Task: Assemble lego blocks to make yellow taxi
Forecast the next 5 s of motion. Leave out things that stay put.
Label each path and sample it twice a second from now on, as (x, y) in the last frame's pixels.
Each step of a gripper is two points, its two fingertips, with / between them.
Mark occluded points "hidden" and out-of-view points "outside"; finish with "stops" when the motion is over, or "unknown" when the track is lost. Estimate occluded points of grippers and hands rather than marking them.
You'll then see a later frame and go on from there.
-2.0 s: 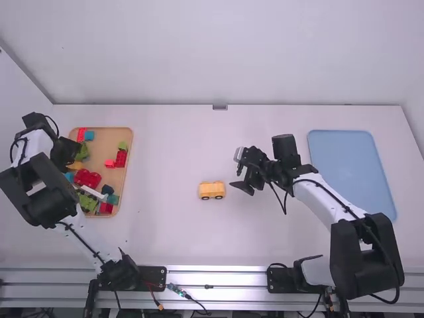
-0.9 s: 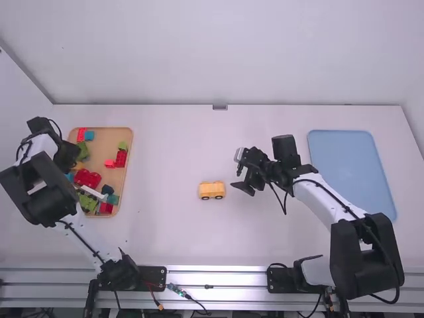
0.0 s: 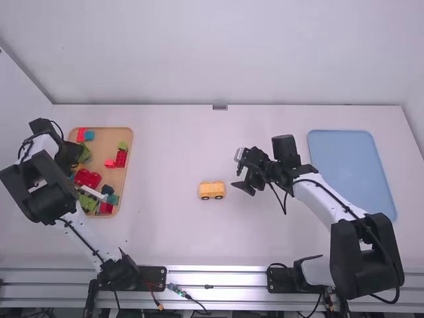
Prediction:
robot's left gripper: (71, 172)/(79, 156) (64, 168)/(70, 158) (66, 169)/(72, 158) (68, 168)/(74, 157) (70, 171)/(77, 158) (71, 175)/(78, 162) (71, 176)/(78, 162) (70, 171)/(74, 162) stops

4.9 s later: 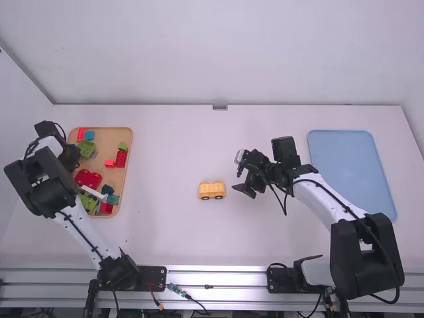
yellow lego brick: (74, 167) (74, 168) (76, 156) (109, 143) (147, 142) (173, 178) (181, 188) (180, 193) stops
robot's left gripper: (71, 169)/(74, 162) (71, 171)/(74, 164) (69, 158)/(74, 153) (101, 144)/(107, 140) (152, 147)/(158, 149) (170, 177)/(172, 183) (179, 189)/(179, 196) (178, 183)/(179, 206) (178, 172)/(180, 196) (179, 178)/(182, 203) (179, 181)/(185, 205)
robot's right gripper: (233, 186)/(241, 161) (233, 186)/(241, 161) (233, 186)/(241, 161) (235, 185)/(243, 160) (235, 185)/(243, 160) (237, 185)/(246, 161) (237, 186)/(246, 162) (238, 186)/(246, 161) (237, 190)/(244, 164) (229, 197)/(234, 170) (222, 199)/(224, 174)

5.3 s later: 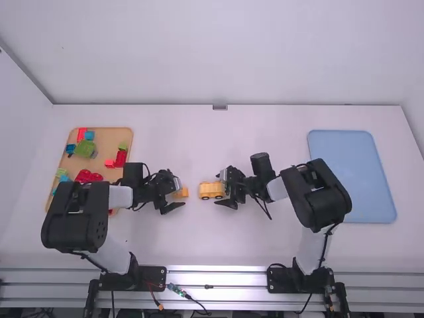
yellow lego brick: (180, 193) (180, 193) (180, 193) (179, 192) (179, 191) (178, 191) (179, 189) (180, 187) (183, 184) (192, 182) (200, 183)
robot's left gripper: (178, 179)/(185, 203) (179, 179)/(185, 203) (181, 184)/(185, 205) (182, 185)/(184, 199) (178, 184)/(180, 196) (180, 186)/(182, 198) (181, 186)/(182, 192) (181, 186)/(183, 193) (181, 178)/(182, 185) (197, 181)/(196, 188) (204, 179)/(203, 186)
robot's right gripper: (215, 201)/(216, 176) (211, 201)/(213, 178) (212, 198)/(212, 184) stops

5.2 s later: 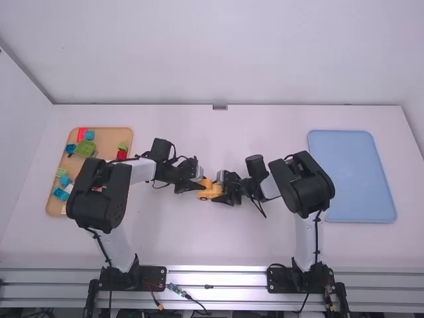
yellow lego brick: (203, 184) (206, 185) (210, 186) (210, 187) (210, 188) (211, 188) stops
robot's left gripper: (206, 180)/(206, 187) (209, 181)/(209, 188) (213, 181)/(213, 188) (212, 184)/(212, 191) (211, 184)/(211, 191) (213, 185)/(213, 192) (213, 186)/(213, 193) (213, 186)/(213, 193) (213, 187)/(213, 194) (210, 181)/(211, 206) (173, 158)/(182, 184)

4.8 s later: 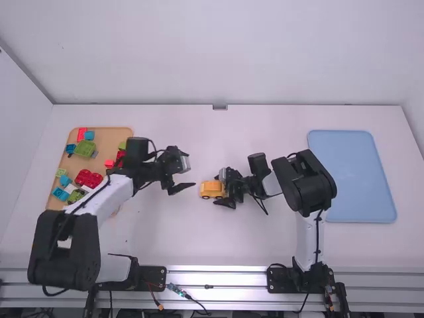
yellow lego car base with wheels: (213, 190) (213, 190) (219, 184) (236, 167) (290, 157) (328, 163) (334, 174) (333, 178) stops
yellow lego brick: (213, 186) (213, 186) (219, 180) (237, 164) (291, 153) (329, 160) (336, 171) (336, 175) (336, 176) (336, 176) hidden
robot's left gripper: (189, 157)/(195, 183) (170, 160)/(180, 186) (170, 161)/(180, 186) (170, 160)/(180, 185) (170, 160)/(180, 185) (170, 160)/(180, 185) (170, 161)/(180, 186) (169, 157)/(180, 182) (154, 145)/(173, 159) (127, 129)/(154, 136) (136, 127)/(160, 133)
robot's right gripper: (214, 201)/(215, 178) (206, 202)/(207, 178) (206, 196)/(207, 182) (219, 185)/(222, 173) (282, 154)/(293, 145) (328, 161)/(343, 158) (326, 170)/(340, 170) (321, 170)/(345, 173) (309, 150)/(335, 150) (283, 136)/(312, 133) (291, 127)/(318, 127)

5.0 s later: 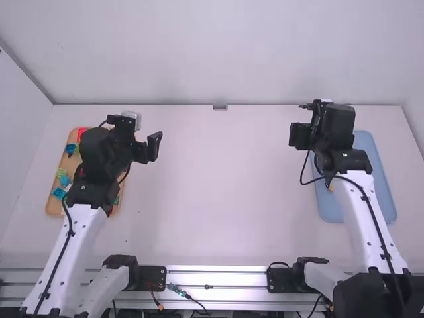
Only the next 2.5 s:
robot's left gripper: (136, 127)/(160, 133) (127, 150)/(142, 152) (134, 175)/(139, 176) (139, 185)/(139, 185) (137, 182)/(137, 182) (137, 182)/(137, 182)
robot's right gripper: (291, 127)/(318, 127) (303, 130)/(321, 130) (308, 154)/(314, 154) (306, 176)/(306, 176) (302, 185)/(302, 185) (305, 182)/(305, 182)

